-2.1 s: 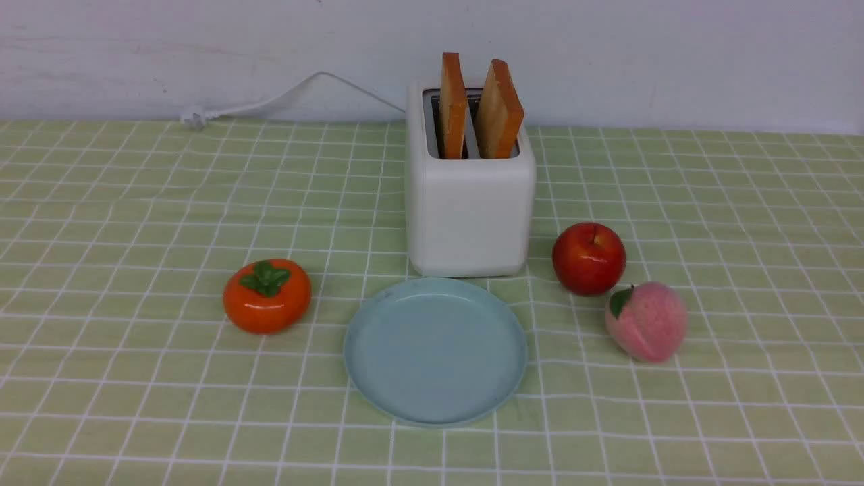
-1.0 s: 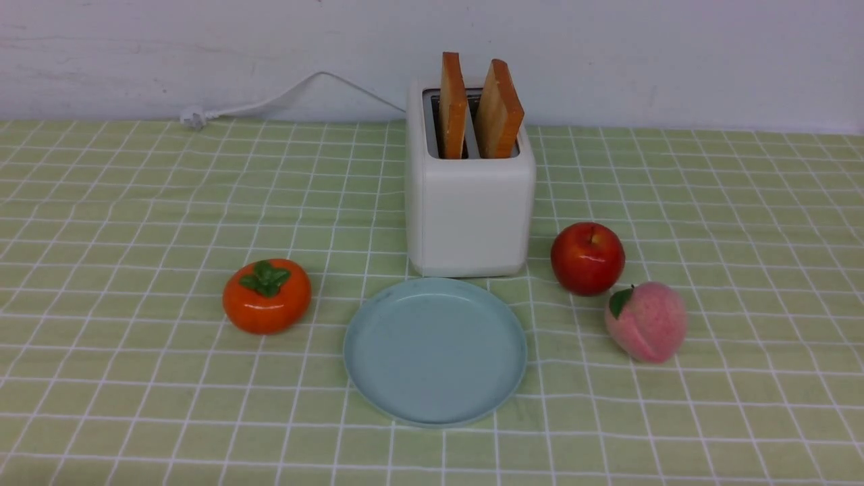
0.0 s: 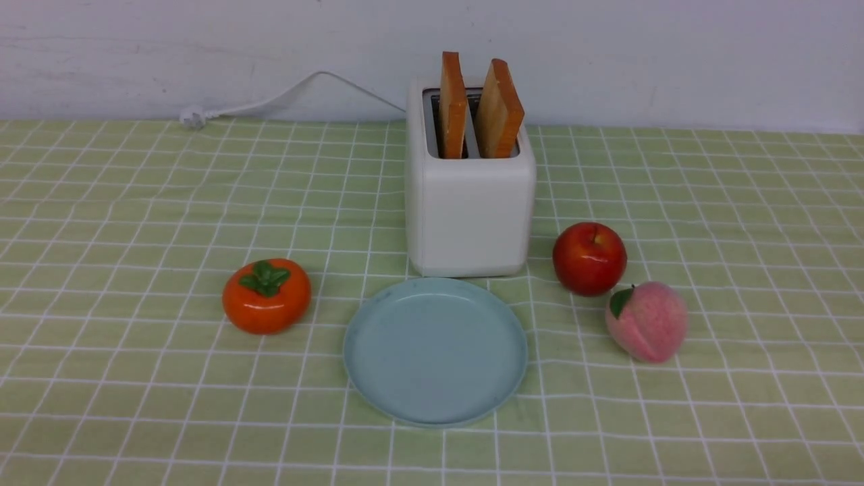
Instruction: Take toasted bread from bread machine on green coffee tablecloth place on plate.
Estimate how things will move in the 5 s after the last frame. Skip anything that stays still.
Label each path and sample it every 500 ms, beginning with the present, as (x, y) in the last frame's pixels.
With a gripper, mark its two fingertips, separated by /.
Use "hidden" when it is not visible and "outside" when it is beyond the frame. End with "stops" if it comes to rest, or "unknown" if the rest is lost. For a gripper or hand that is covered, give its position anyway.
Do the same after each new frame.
toast slice: (452, 117) (452, 117) (452, 117) (452, 117) (452, 117) (452, 117) (480, 138) (527, 173) (447, 314) (461, 332) (452, 335)
robot's left gripper: outside (86, 238)/(86, 238) (391, 142)/(392, 142) (454, 120)/(503, 127) (451, 98)/(499, 104) (456, 98)/(468, 99) outside (507, 107)/(521, 108) (439, 263)/(451, 262) (442, 279)/(453, 278) (413, 272)/(469, 268)

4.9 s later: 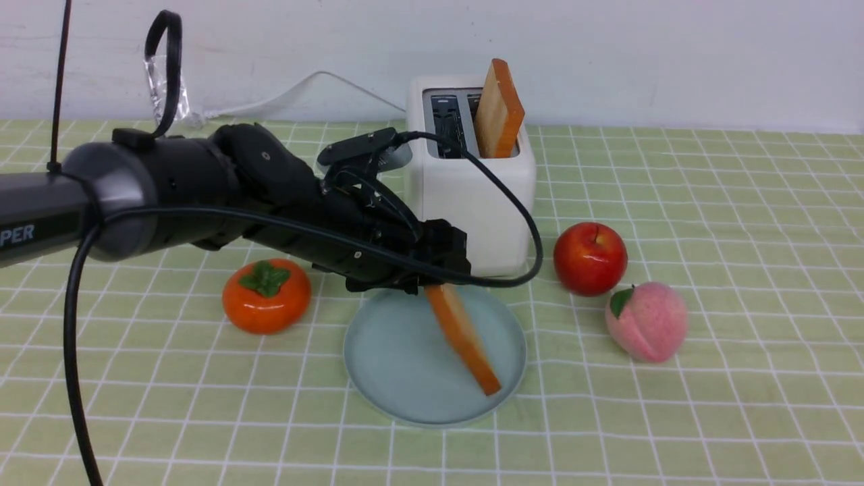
toast slice: (459, 331) (427, 352) stops
toast slice: (497, 119) (497, 119) (497, 119) (497, 119) (497, 119) (497, 119) (497, 119) (471, 181) (446, 241) (426, 291) (419, 327)
robot's left gripper: (419, 278)/(466, 273) (370, 248)/(421, 255) (265, 175)/(265, 175) (96, 373)/(96, 373) (89, 381)/(89, 381) (90, 382)/(90, 382) (91, 383)/(91, 383) (91, 384)/(91, 384) (95, 390)/(95, 390) stops
robot's right gripper: outside outside outside (712, 245)/(714, 244) (527, 100)/(548, 95) (494, 114)/(539, 108) (508, 120)/(519, 119) outside (469, 206)/(479, 205) (430, 284)/(439, 284) (452, 294)/(487, 292)

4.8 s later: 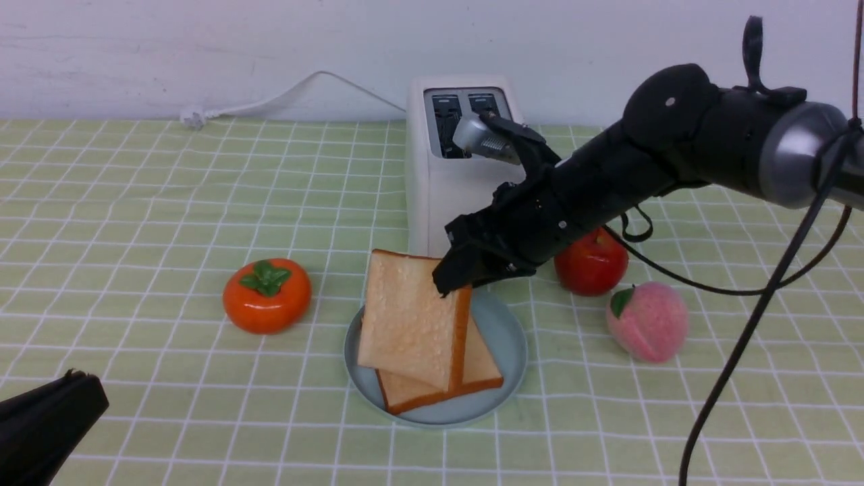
toast slice: (414, 321) (425, 336) (436, 352) (440, 358) stops
robot's left gripper: (94, 389)/(96, 390) (91, 384)/(94, 385) (68, 380)/(72, 381) (41, 378)/(45, 380) (40, 378)/(46, 380) (39, 378)/(47, 381) (39, 377)/(48, 381) (38, 377)/(48, 382) (38, 376)/(47, 380) outside outside
robot's right gripper: (437, 280)/(454, 281) (503, 252)/(546, 243) (767, 295)/(773, 293) outside outside outside outside stops

